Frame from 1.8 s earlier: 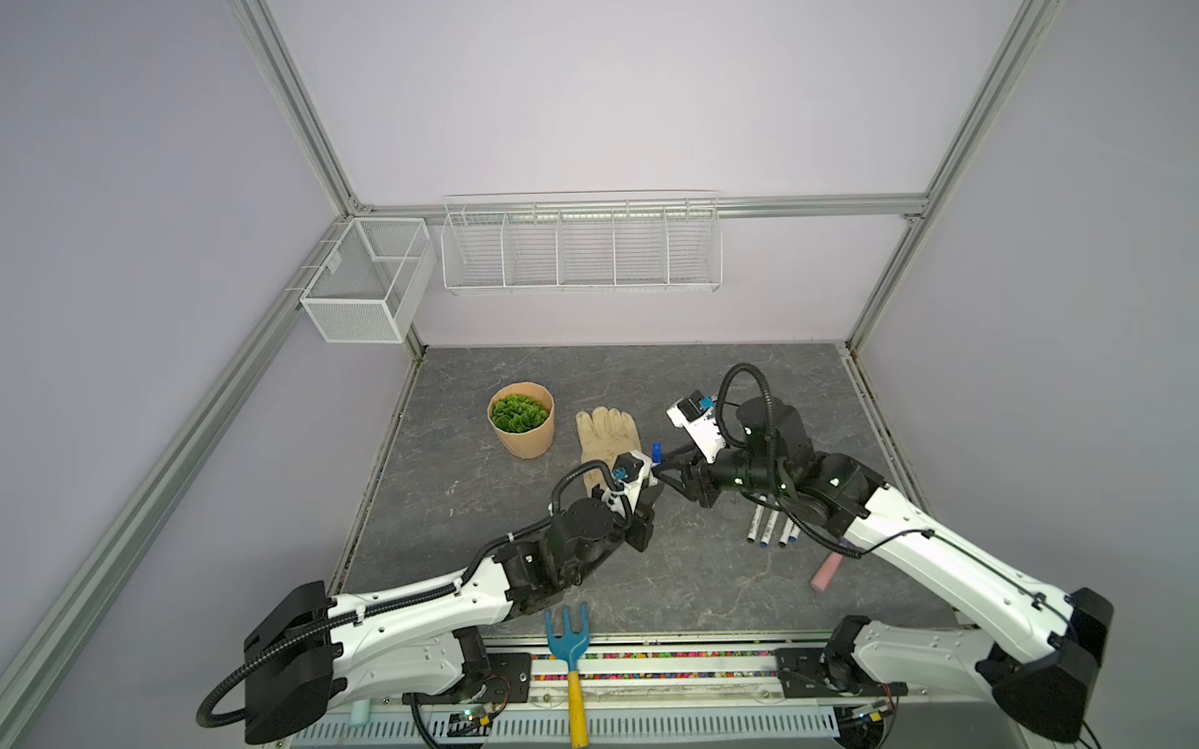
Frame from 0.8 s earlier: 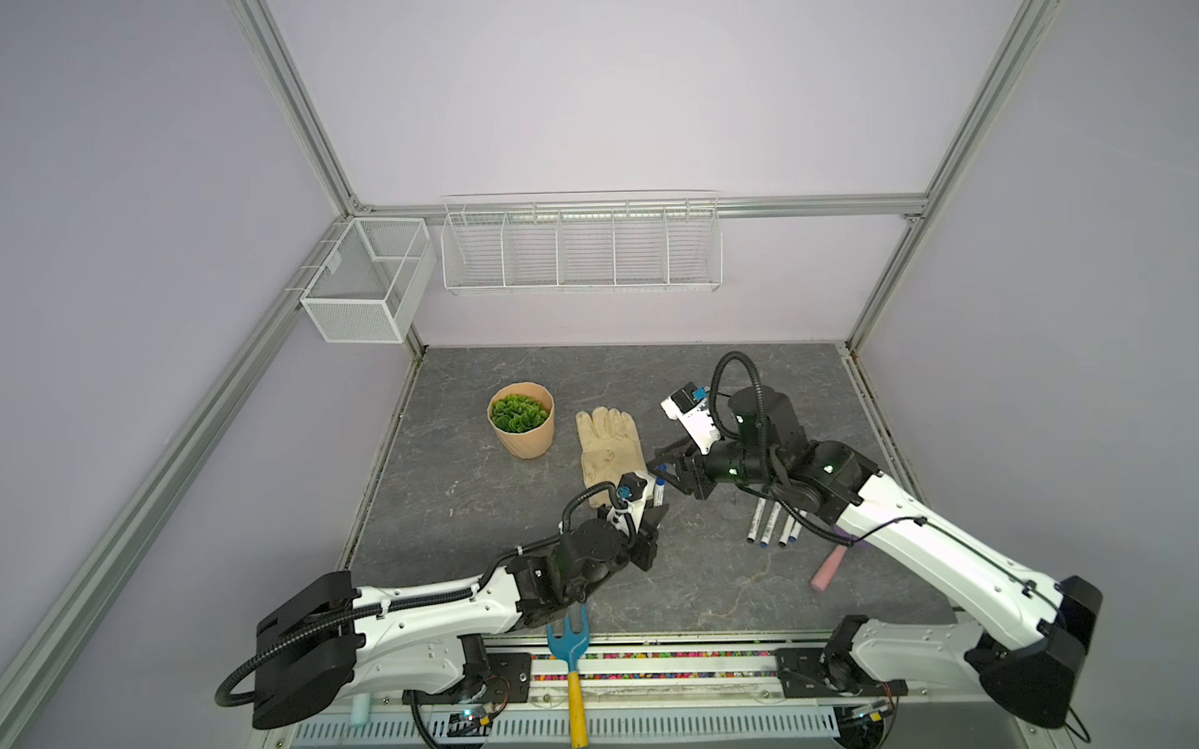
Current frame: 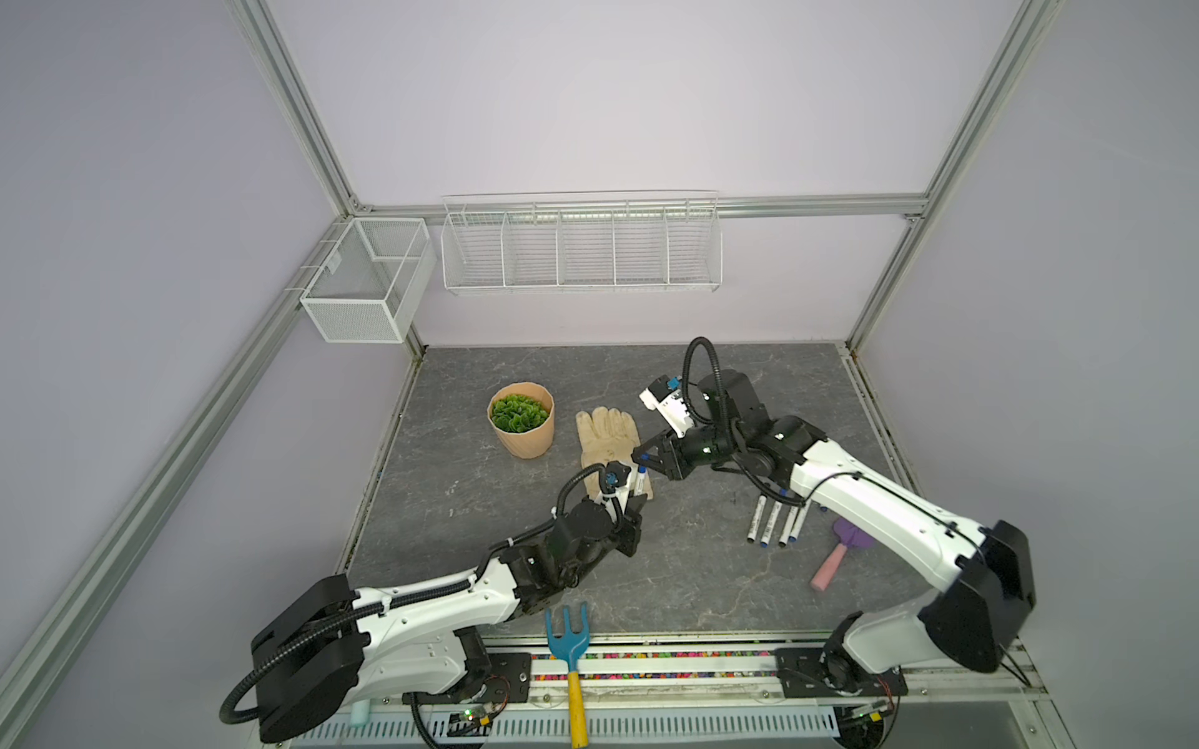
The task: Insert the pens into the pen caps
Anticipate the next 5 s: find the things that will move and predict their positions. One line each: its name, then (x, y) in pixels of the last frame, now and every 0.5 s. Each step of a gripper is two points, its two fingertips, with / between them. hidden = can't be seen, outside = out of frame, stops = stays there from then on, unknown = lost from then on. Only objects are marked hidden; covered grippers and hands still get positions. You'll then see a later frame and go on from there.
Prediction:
white marker pen: (629, 489) (635, 483) (643, 477) (653, 472) (663, 467) (671, 472) (673, 472) (725, 504) (736, 515) (744, 515) (747, 515)
blue pen cap: (643, 461) (646, 455) (651, 448) (658, 441) (666, 434) (671, 437) (676, 438) hidden hidden (749, 485) (749, 485)
left gripper: (637, 500)/(620, 496) (642, 495)/(626, 492) (649, 490)/(634, 486) (659, 483)/(645, 481) (669, 477)/(655, 475) (677, 479)/(664, 475) (678, 477)/(665, 474) (648, 472)/(616, 470) (590, 487)/(558, 489) (586, 491)/(556, 491) (636, 490)/(610, 486)
right gripper: (637, 453)/(643, 464) (642, 448)/(647, 460) (648, 449)/(653, 459) (658, 456)/(661, 465) (667, 463)/(669, 471) (667, 457)/(671, 467) (669, 451)/(673, 463) (719, 485)/(731, 489) (732, 494)/(746, 498) (743, 472)/(762, 479) (741, 479)/(760, 485)

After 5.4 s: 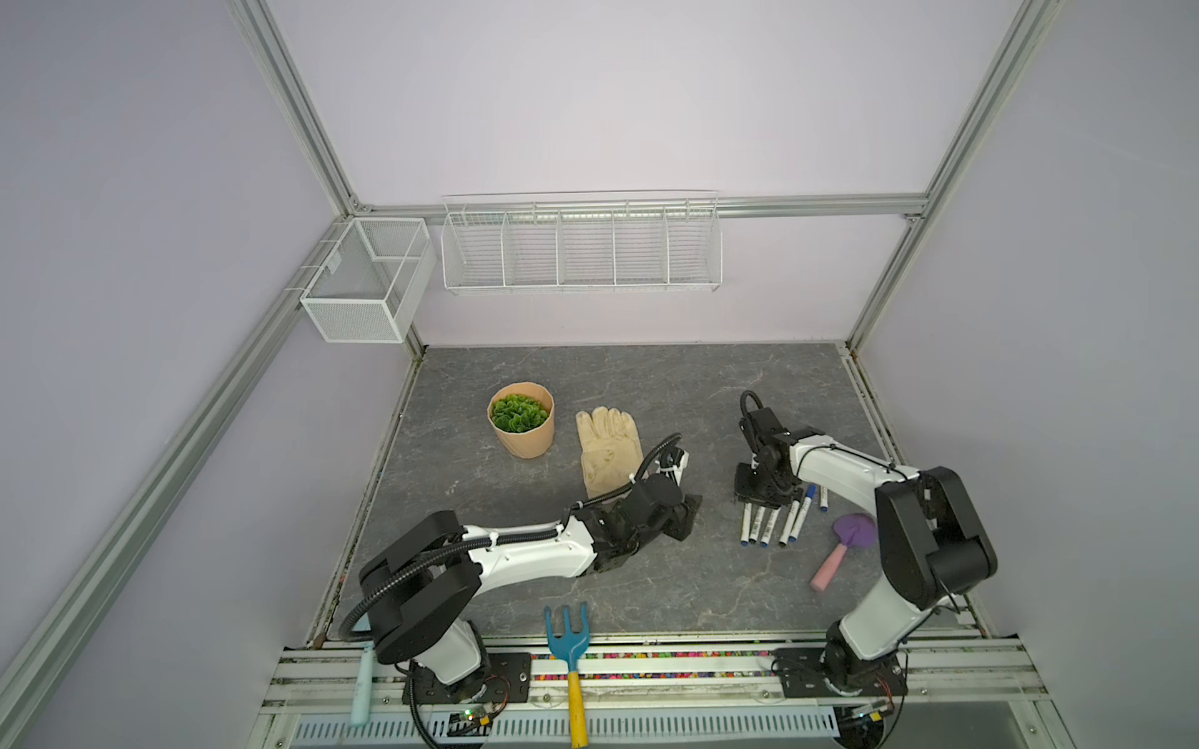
white marker pen: (747, 515) (744, 517) (726, 507) (712, 495) (707, 486) (696, 489) stops
blue pen cap: hidden hidden hidden (744, 487) (744, 487) hidden (744, 487) (733, 476) (720, 463) (706, 449) (705, 440)
left gripper: (701, 496)/(680, 491) (706, 504)/(688, 496) (722, 517)/(706, 511) (716, 509)/(702, 504) (704, 505)/(691, 500) (691, 512)/(679, 506) stops
right gripper: (738, 494)/(757, 500) (734, 496)/(751, 500) (724, 482)/(733, 491) (718, 465)/(724, 475) (725, 461)/(729, 471) (734, 479)/(749, 485) (735, 482)/(752, 487) (726, 471)/(739, 477) (715, 457)/(724, 465) (704, 444)/(708, 453) (702, 436)/(706, 446)

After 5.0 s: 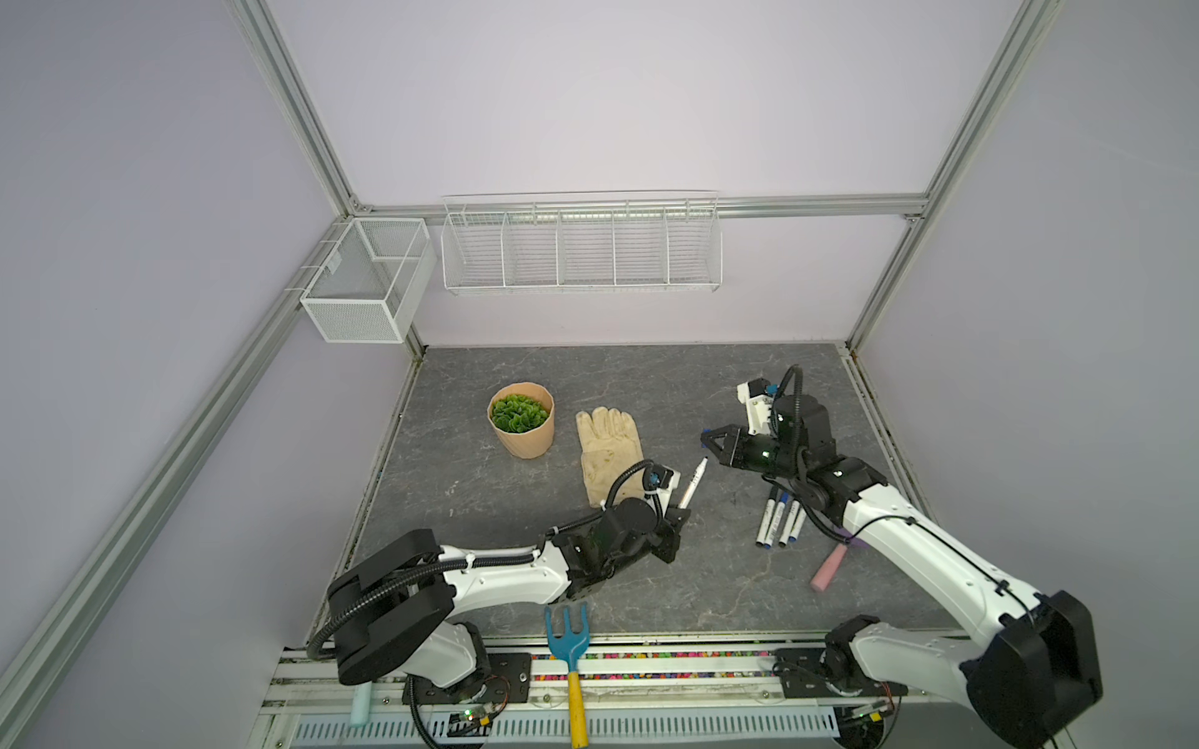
left gripper: (688, 511)/(674, 507) (688, 511)/(674, 507) (689, 512)/(676, 509) (691, 514)/(678, 509) (692, 515)/(678, 509) (694, 515)/(681, 510) (697, 517)/(684, 511) (699, 515)/(686, 509) (699, 515)/(686, 509) (702, 505)/(689, 500) (706, 495)/(693, 489)

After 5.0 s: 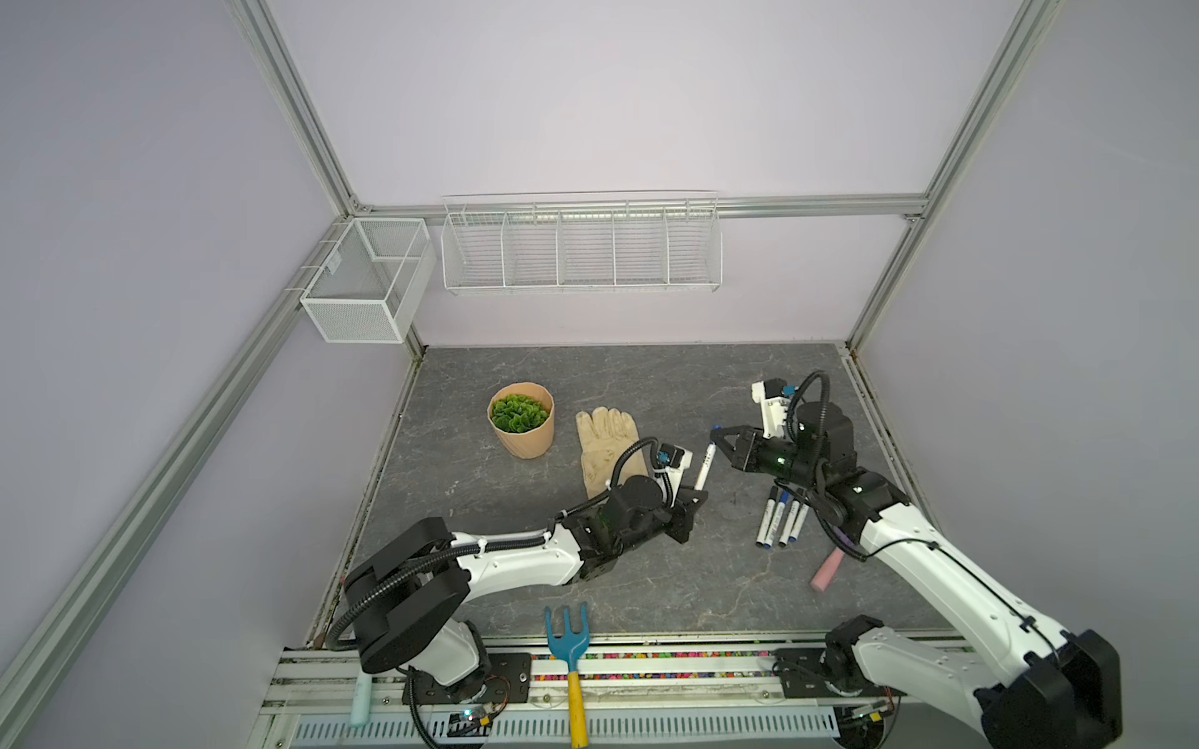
white marker pen: (704, 470) (699, 468) (694, 466) (689, 464) (700, 491) (710, 517) (732, 529) stops
blue pen cap: (714, 434) (709, 433) (704, 431) (699, 429) hidden hidden (731, 500) stops
left gripper: (706, 494)/(693, 489) (703, 492)/(688, 487) (699, 489)/(683, 485) (695, 487)/(678, 483) (707, 505)/(691, 501) (718, 523)/(703, 519) (713, 531)/(697, 523) (650, 499)/(621, 500) (533, 464)/(492, 476) (513, 474)/(468, 468) (510, 448)/(468, 444)
right gripper: (712, 431)/(716, 442) (706, 431)/(711, 441) (701, 431)/(706, 441) (695, 431)/(701, 440) (704, 454)/(711, 463) (712, 477)/(721, 487) (721, 490)/(733, 497) (736, 483)/(752, 489) (758, 458)/(781, 463) (772, 464)/(802, 464) (781, 451)/(806, 459)

